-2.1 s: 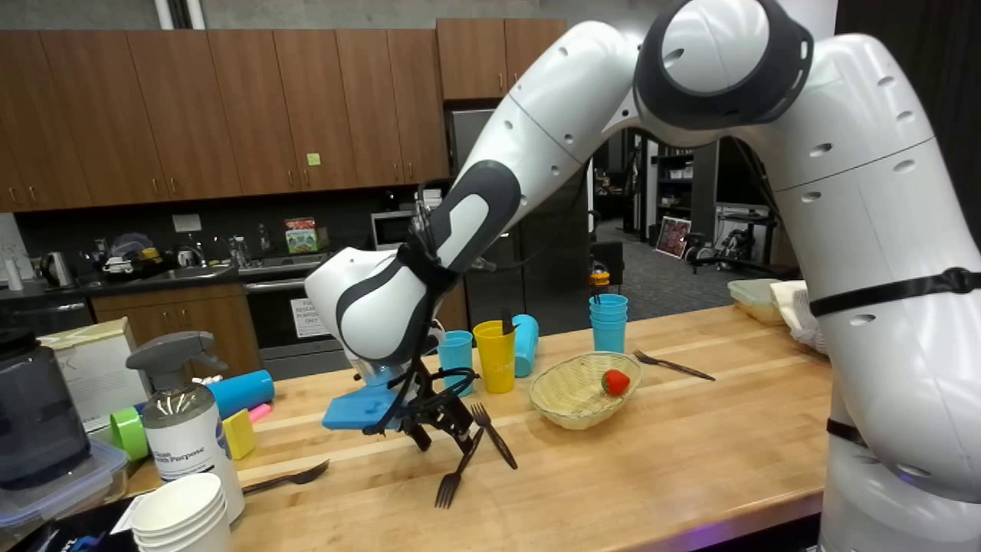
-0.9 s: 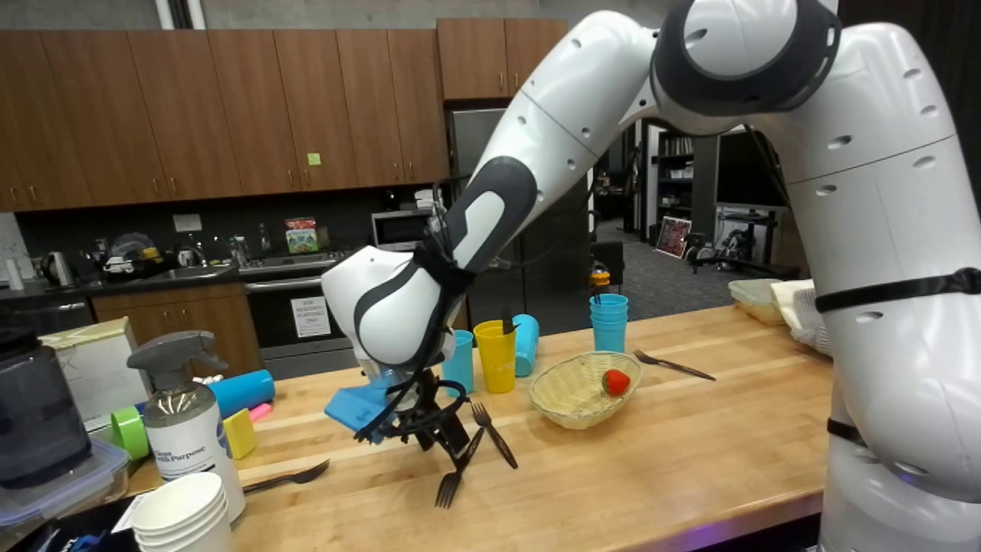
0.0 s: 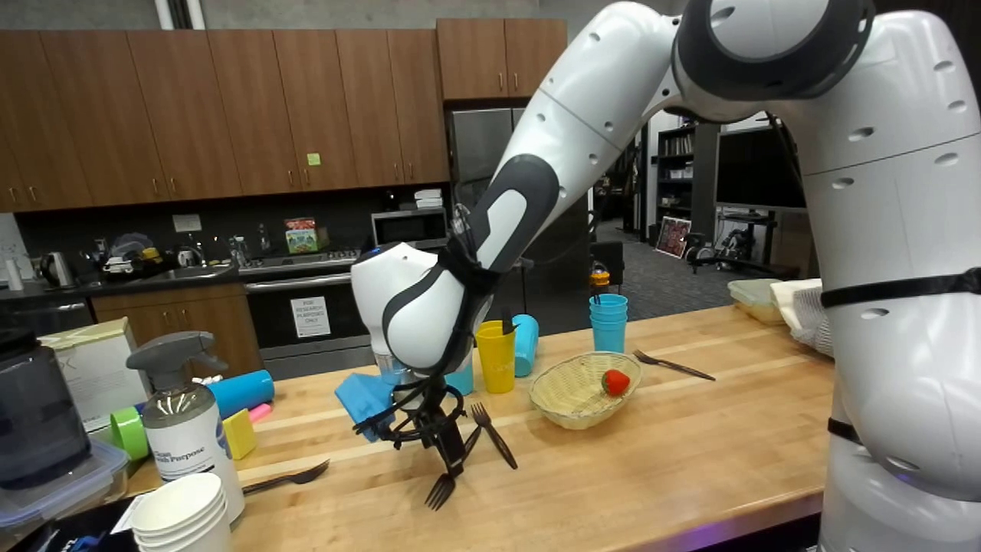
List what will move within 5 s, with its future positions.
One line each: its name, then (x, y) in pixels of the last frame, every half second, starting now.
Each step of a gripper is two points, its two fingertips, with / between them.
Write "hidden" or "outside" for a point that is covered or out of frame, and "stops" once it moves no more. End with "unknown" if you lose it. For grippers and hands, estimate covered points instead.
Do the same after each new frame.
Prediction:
black plastic fork: (452, 472) (461, 446) (481, 440) (488, 448) (480, 448) (476, 441) (481, 446) stops
black plastic fork: (494, 434) (496, 428) (494, 425) (500, 425) (506, 425) stops
gripper: (456, 474)/(431, 446) (463, 450)/(441, 421) (483, 443)/(462, 415) (491, 452)/(476, 433) (481, 449)/(480, 447) (473, 438)/(473, 438) (481, 447)/(472, 435) (492, 452)/(472, 426) (496, 444)/(477, 415) (489, 473)/(470, 443) (483, 466)/(470, 443)

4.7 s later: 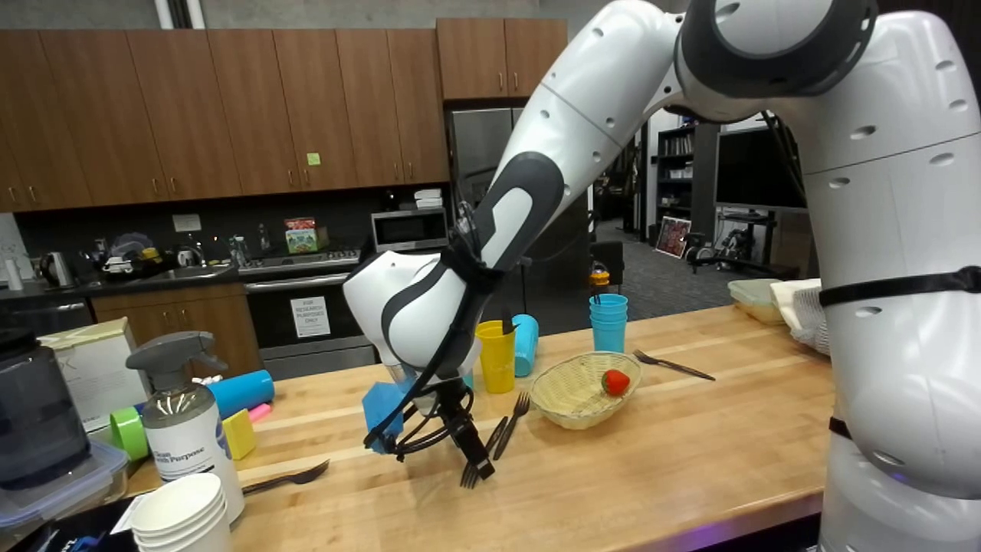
black plastic fork: (483, 454) (481, 447) (476, 442) (480, 429) (486, 388) (487, 338) (480, 293) (470, 266) (461, 246) (462, 249) (459, 257)
black plastic fork: (510, 425) (512, 425) (512, 425) (508, 416) (500, 396) stops
gripper: (488, 473)/(470, 444) (478, 457)/(470, 443) (471, 445)/(470, 444) (479, 438)/(478, 436) (484, 393)/(482, 392) (484, 344)/(482, 343) (479, 299)/(478, 298) (471, 270)/(469, 269) (483, 242)/(481, 241) (472, 255)/(470, 255) (465, 263)/(464, 263)

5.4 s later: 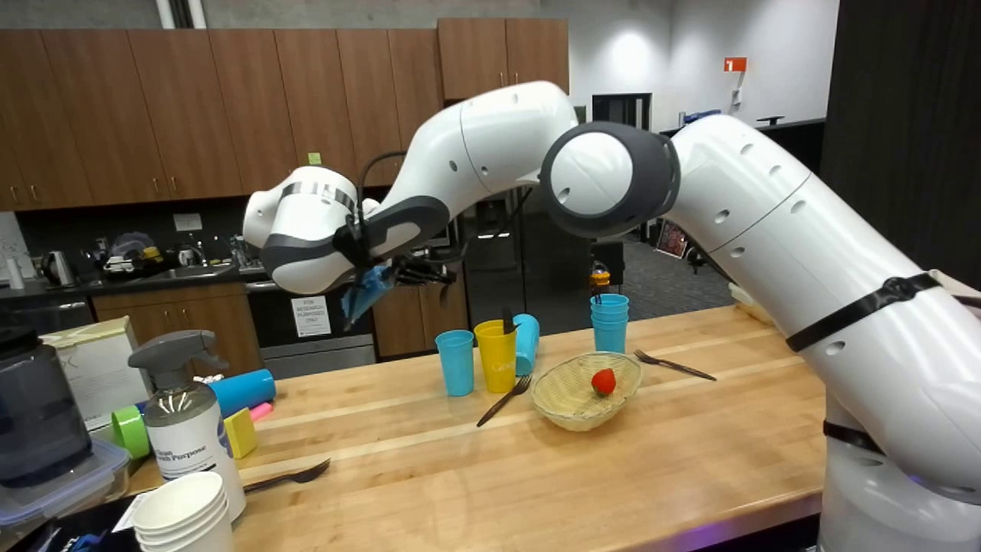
black plastic fork: (452, 265) (454, 323) (457, 381) (455, 420) stops
gripper: (456, 278)/(455, 280) (456, 278)/(454, 279) (462, 272)/(450, 282) (459, 267)/(437, 286) (450, 272)/(426, 289) (429, 288)/(398, 305) (429, 297)/(396, 319) (450, 288)/(420, 321) (451, 286)/(422, 322) (445, 293)/(411, 328) (449, 294)/(414, 328)

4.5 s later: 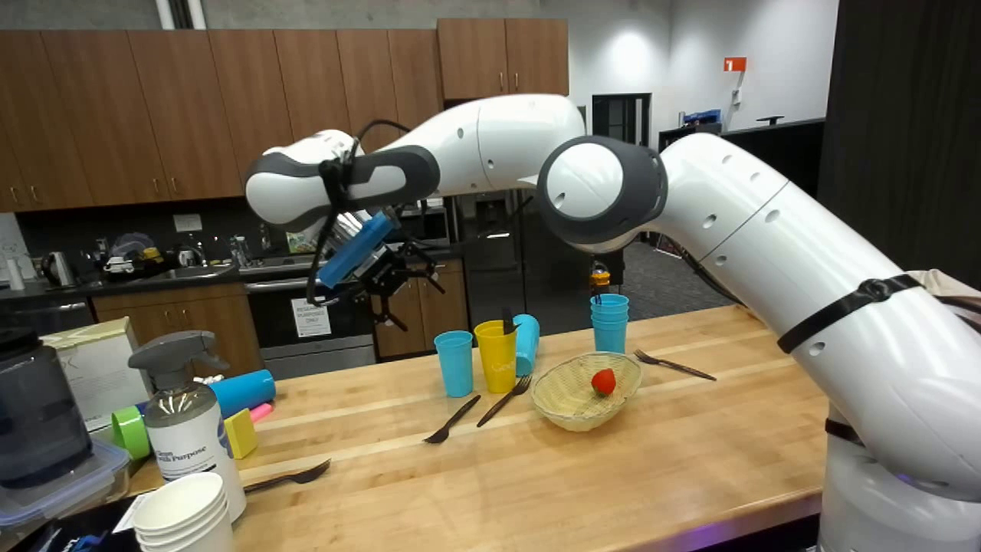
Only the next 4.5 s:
gripper: (445, 294)/(411, 328) (449, 294)/(414, 328) (449, 294)/(414, 328) (449, 294)/(415, 328) (434, 312)/(394, 341) (404, 344)/(360, 364) (451, 338)/(417, 377) (453, 349)/(422, 392) stops

